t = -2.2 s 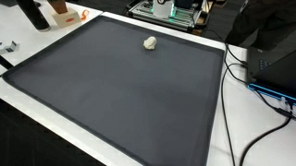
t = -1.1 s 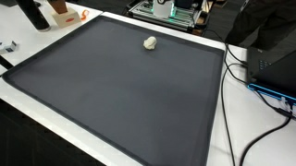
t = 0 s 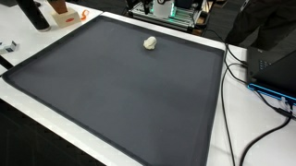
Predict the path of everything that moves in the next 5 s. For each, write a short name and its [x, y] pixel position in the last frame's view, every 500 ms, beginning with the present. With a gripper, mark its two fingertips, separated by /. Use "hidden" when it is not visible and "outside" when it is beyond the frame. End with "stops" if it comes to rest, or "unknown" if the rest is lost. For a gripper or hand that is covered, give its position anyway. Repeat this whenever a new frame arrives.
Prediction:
gripper: [131, 10]/[147, 14] [137, 23]/[151, 28] [140, 31]/[153, 35] [137, 31]/[147, 35] [135, 29]/[143, 35] [135, 27]/[140, 35] [133, 23]/[139, 35] [133, 23]/[142, 37] [139, 31]/[152, 44] [148, 39]/[164, 49] [151, 42]/[168, 45]

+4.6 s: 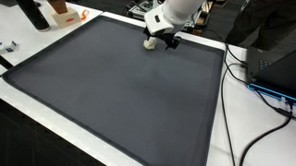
gripper: [148, 40]/[165, 48] [152, 42]/[169, 45] [155, 43]/[172, 42] [152, 41]/[169, 39] [147, 34]/[166, 33] [139, 24]/[158, 25] [138, 21]/[157, 22] [139, 30]/[157, 31] [141, 34]/[158, 36] [143, 36]/[160, 37] [144, 37]/[159, 39]

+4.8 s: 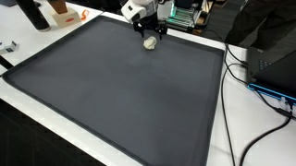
gripper: [144, 37]/[160, 38] [145, 39]/[157, 41] [148, 42]/[154, 42] [150, 42]/[152, 42] [150, 42]/[152, 42] [150, 42]/[152, 43] [146, 42]/[155, 43] [143, 40]/[159, 42] [146, 31]/[164, 33] [141, 19]/[157, 21] [135, 16]/[145, 20]

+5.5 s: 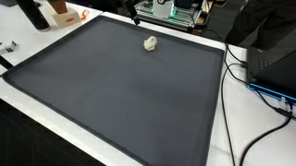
gripper: [134, 20]/[138, 24] [136, 24]/[138, 29] [136, 28]/[139, 32] [134, 30]/[139, 34] [131, 31]/[137, 35] [126, 31]/[135, 35] [124, 28]/[138, 33] [132, 21]/[150, 28] [141, 28]/[161, 35] [149, 33]/[166, 42] [151, 36]/[166, 45]

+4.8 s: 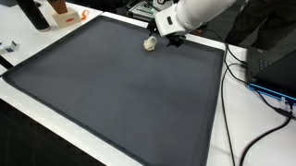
gripper: [150, 35]/[166, 44] [151, 38]/[167, 47] [152, 40]/[167, 48] [151, 43]/[167, 49] [152, 44]/[169, 48] [152, 43]/[170, 46] [150, 39]/[168, 42] [146, 33]/[165, 36] [142, 23]/[161, 27] [141, 14]/[160, 18] [141, 13]/[160, 18]

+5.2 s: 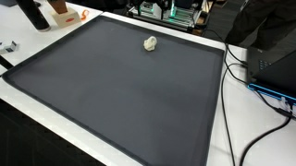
gripper: [140, 16]/[161, 18] [142, 28]/[162, 26] [145, 38]/[160, 30] [149, 41]/[158, 30] [149, 42]/[158, 31] [149, 45]/[157, 34] [151, 44]/[154, 40] [151, 42]/[152, 42] stops

